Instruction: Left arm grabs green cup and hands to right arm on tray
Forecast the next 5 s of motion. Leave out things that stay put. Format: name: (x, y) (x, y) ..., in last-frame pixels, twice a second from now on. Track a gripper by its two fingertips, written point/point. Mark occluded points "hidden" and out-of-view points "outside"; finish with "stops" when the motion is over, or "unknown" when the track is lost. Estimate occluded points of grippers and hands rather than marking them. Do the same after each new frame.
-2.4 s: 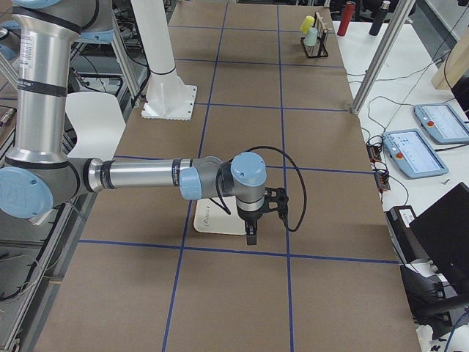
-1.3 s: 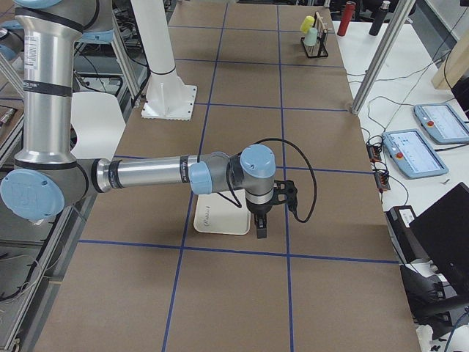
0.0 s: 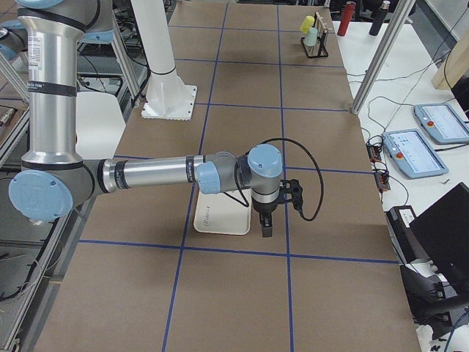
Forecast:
robot's left gripper: outside/(290, 2) (302, 6)/(300, 12) (310, 18)/(310, 25) (312, 25)/(312, 33) (313, 26)/(312, 35) (313, 28)/(312, 37) stops

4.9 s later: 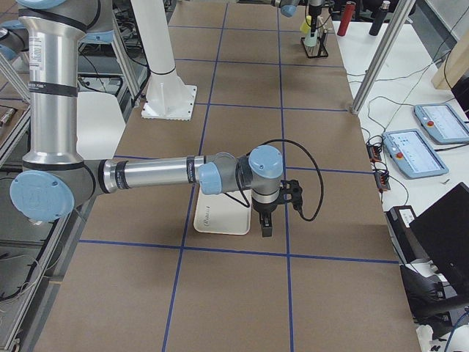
pale green cup: (311, 37) (313, 33) (315, 30) (314, 25) (313, 21) (310, 21) (307, 26) (302, 31) (290, 36) (280, 36) (270, 36)
robot's left gripper: (312, 31)/(312, 37) (313, 30)/(312, 36) (316, 25)/(316, 30) (318, 13)/(318, 19) (315, 8)/(315, 14) (311, 16)/(311, 21) (308, 26)/(311, 28) (299, 29)/(304, 29) (286, 34)/(291, 33) (275, 38)/(280, 36) (266, 38)/(272, 34)
robot's right gripper: (263, 209)/(266, 233) (263, 209)/(266, 233) (263, 209)/(266, 233) (263, 208)/(266, 232) (263, 206)/(266, 230) (270, 183)/(274, 207) (284, 154)/(286, 177) (294, 128)/(293, 151) (302, 108)/(297, 131) (299, 87)/(293, 111) (287, 68)/(283, 92)

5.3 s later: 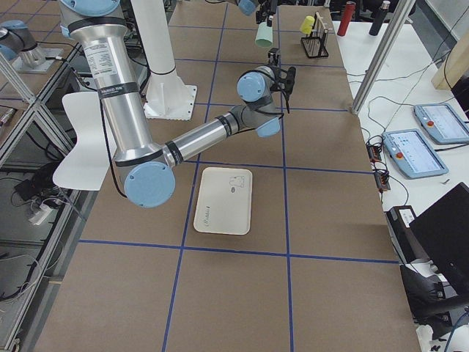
pale green cup: (264, 35) (256, 32) (253, 33) (250, 35) (247, 37) (245, 39) (244, 39) (244, 40) (244, 40) (245, 41) (246, 43)
robot's left gripper: (261, 35)/(267, 30) (252, 31)/(259, 25) (248, 31)/(255, 26) (245, 36)/(253, 31) (243, 38)/(250, 32) (241, 39)/(248, 34) (241, 40)/(248, 34) (240, 40)/(247, 34) (240, 39)/(247, 34) (240, 39)/(248, 32) (242, 38)/(249, 27)
robot's right gripper: (279, 57)/(275, 80) (265, 51)/(263, 71) (251, 52)/(250, 68) (248, 44)/(246, 59) (248, 38)/(245, 53) (248, 35)/(245, 49) (248, 33)/(246, 45) (248, 33)/(246, 42) (248, 35)/(247, 39) stops

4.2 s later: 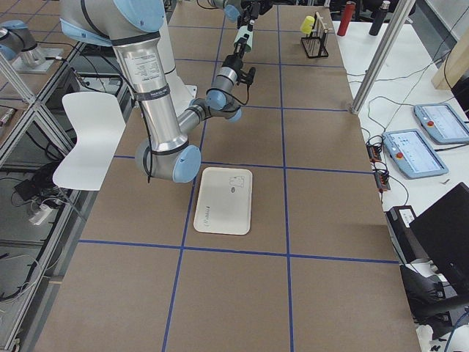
pale green cup: (244, 40) (245, 42) (247, 44) (258, 54) (273, 66) (283, 76) (290, 87) (294, 102) (291, 127) (281, 144) (266, 157)
robot's left gripper: (240, 39)/(247, 34) (241, 38)/(249, 28) (242, 38)/(249, 27) (245, 36)/(251, 26) (260, 32)/(264, 22) (277, 23)/(278, 18) (286, 9)/(284, 10) outside/(282, 2) outside outside outside
robot's right gripper: (248, 35)/(247, 39) (247, 37)/(247, 37) (248, 39)/(248, 40) (258, 47)/(258, 48) (273, 58)/(273, 59) (285, 70)/(285, 71) (292, 81)/(292, 82) (299, 100)/(299, 100) (296, 119)/(296, 120) (283, 140)/(283, 141) (264, 154)/(264, 155)

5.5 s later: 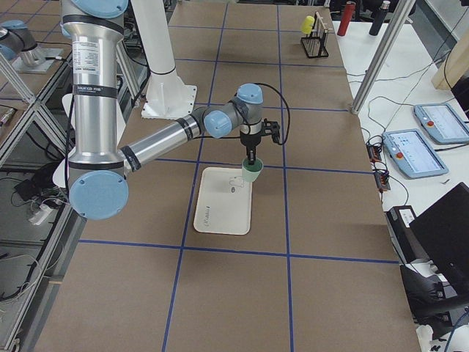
pale green cup: (252, 169) (244, 176) (235, 184) (229, 189) (229, 189) (229, 189) (229, 189) (229, 189) hidden hidden hidden
robot's right gripper: (247, 167)/(247, 168) (235, 176)/(235, 177) (231, 181)/(231, 181) (232, 176)/(232, 184) (240, 166)/(240, 183) (258, 165)/(262, 182) (272, 173)/(278, 193) (275, 195)/(281, 218) (258, 222)/(262, 247) stops

